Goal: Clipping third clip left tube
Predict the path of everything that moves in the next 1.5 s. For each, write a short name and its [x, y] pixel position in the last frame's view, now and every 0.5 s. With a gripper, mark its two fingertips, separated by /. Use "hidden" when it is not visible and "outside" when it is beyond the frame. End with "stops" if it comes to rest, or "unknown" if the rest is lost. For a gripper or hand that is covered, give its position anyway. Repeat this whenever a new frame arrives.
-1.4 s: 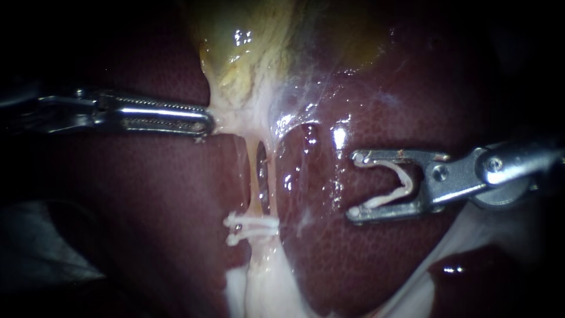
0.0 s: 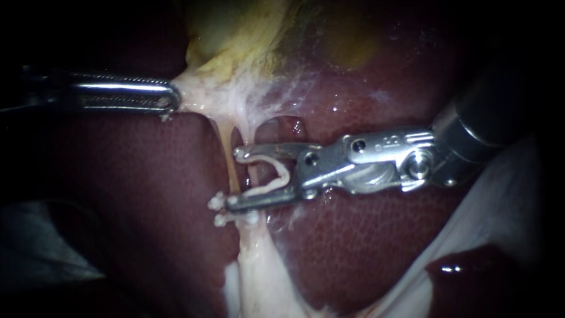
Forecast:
white surgical clip: [265, 177] [260, 173] [233, 173] [238, 167]
right gripper: [235, 154]/[227, 204] [229, 153]/[226, 197] [197, 156]/[199, 197] [199, 153]/[200, 189]

